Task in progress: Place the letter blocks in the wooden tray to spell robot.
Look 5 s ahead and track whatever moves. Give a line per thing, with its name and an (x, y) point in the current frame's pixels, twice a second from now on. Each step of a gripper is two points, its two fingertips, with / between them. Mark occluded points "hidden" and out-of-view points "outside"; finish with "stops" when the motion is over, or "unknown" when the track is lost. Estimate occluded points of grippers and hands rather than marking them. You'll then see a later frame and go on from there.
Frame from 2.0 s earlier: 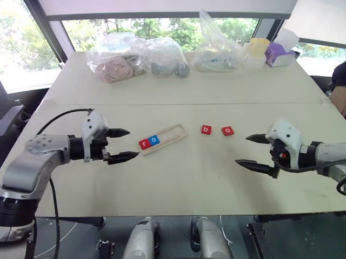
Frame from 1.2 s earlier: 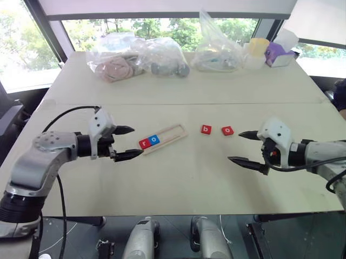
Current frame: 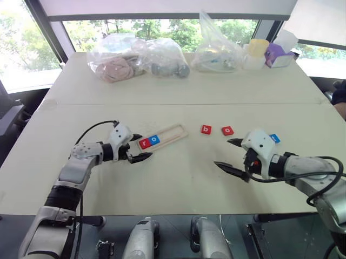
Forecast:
wooden tray: (163, 139) (164, 140) (171, 145) (189, 163) (196, 172) stops
red letter r block: (145, 144) (146, 144) (154, 148) (170, 163) (176, 170) stops
blue letter o block: (154, 140) (155, 140) (163, 145) (182, 163) (187, 170) stops
left gripper: (143, 137)/(153, 154) (145, 137)/(155, 155) (152, 141)/(159, 158) (170, 155)/(173, 176) (177, 161)/(177, 183) (176, 160)/(177, 183) (175, 158)/(178, 183) (176, 157)/(179, 182) (175, 147)/(180, 173) (161, 132)/(167, 162) (156, 131)/(163, 161)
right gripper: (227, 141)/(214, 162) (227, 141)/(214, 162) (230, 141)/(217, 162) (235, 137)/(221, 159) (232, 140)/(218, 161) (230, 140)/(216, 161) (228, 140)/(214, 161) (226, 140)/(213, 162) (225, 137)/(211, 158) (218, 124)/(203, 142) (207, 119)/(195, 135)

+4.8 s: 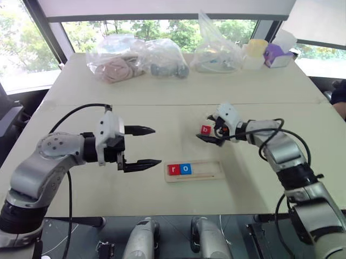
red letter b block: (205, 130) (205, 130) (205, 130) (205, 129) (203, 128) (210, 132) (227, 153) (239, 167) (243, 168) stops
left gripper: (156, 131)/(162, 161) (156, 132)/(164, 161) (158, 132)/(166, 161) (160, 131)/(169, 160) (163, 130)/(171, 159) (165, 130)/(173, 159) (165, 132)/(173, 160) (166, 134)/(173, 162) (167, 133)/(174, 161) (167, 130)/(175, 158) (168, 130)/(176, 159)
right gripper: (207, 118)/(196, 135) (207, 121)/(195, 135) (205, 122)/(194, 134) (202, 123)/(195, 133) (201, 122)/(197, 132) (209, 126)/(205, 136) (227, 149)/(223, 158) (240, 159)/(235, 171) (248, 151)/(241, 172) (245, 149)/(244, 175) (240, 154)/(242, 179)

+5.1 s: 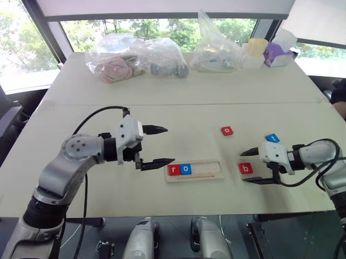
red letter b block: (245, 168) (245, 168) (243, 167) (212, 168) (200, 168) (197, 167) stops
right gripper: (240, 155)/(242, 180) (241, 155)/(243, 179) (242, 160)/(242, 175) (211, 161)/(212, 174) (199, 161)/(201, 175) (196, 160)/(198, 173) (195, 160)/(197, 173) (195, 159)/(197, 174) (195, 158)/(198, 175) (195, 156)/(198, 175) (224, 117)/(215, 131)

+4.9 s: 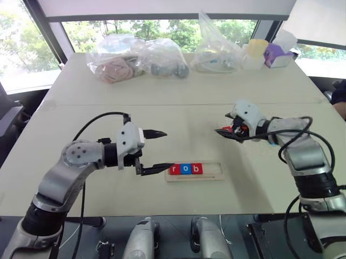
red letter o block: (227, 131) (227, 131) (224, 129) (241, 153) (249, 166) (245, 166) (243, 166) (245, 167) (246, 167) (243, 166) (229, 167)
left gripper: (168, 134)/(175, 164) (170, 135)/(177, 165) (170, 134)/(177, 165) (172, 137)/(178, 167) (173, 138)/(178, 168) (174, 138)/(179, 168) (176, 136)/(181, 166) stops
right gripper: (225, 115)/(215, 130) (223, 125)/(217, 133) (221, 124)/(217, 131) (236, 147)/(234, 157) (244, 160)/(242, 172) (242, 159)/(233, 168) (245, 152)/(237, 170) (245, 151)/(243, 175) (244, 158)/(243, 175) (243, 160)/(242, 172) (228, 160)/(228, 173)

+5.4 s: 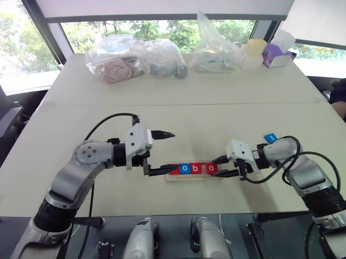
red letter o block: (211, 168) (209, 167) (208, 168) (210, 171) (210, 171) (210, 171) (210, 172) (209, 175) stops
right gripper: (211, 162)/(211, 175) (207, 160)/(209, 174) (205, 159)/(207, 175) (204, 154)/(208, 178) (208, 156)/(212, 182) (212, 148)/(213, 173) (214, 135)/(211, 159) (211, 145)/(210, 169) (235, 142)/(229, 156) (259, 139)/(249, 142) (275, 134)/(259, 139)

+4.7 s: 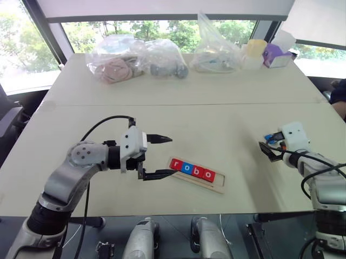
blue letter t block: (271, 139) (270, 139) (272, 145) (266, 170) (261, 178) (259, 178) (259, 178) (259, 178) (259, 176) (238, 175) (227, 176)
right gripper: (267, 140)/(259, 142) (277, 133)/(260, 139) (275, 139)/(262, 144) (267, 162)/(257, 168) (260, 170)/(245, 174) (265, 163)/(249, 180) (262, 163)/(254, 184) (259, 164)/(257, 188) (259, 169)/(257, 183) (237, 169)/(236, 182) (227, 170)/(225, 183)

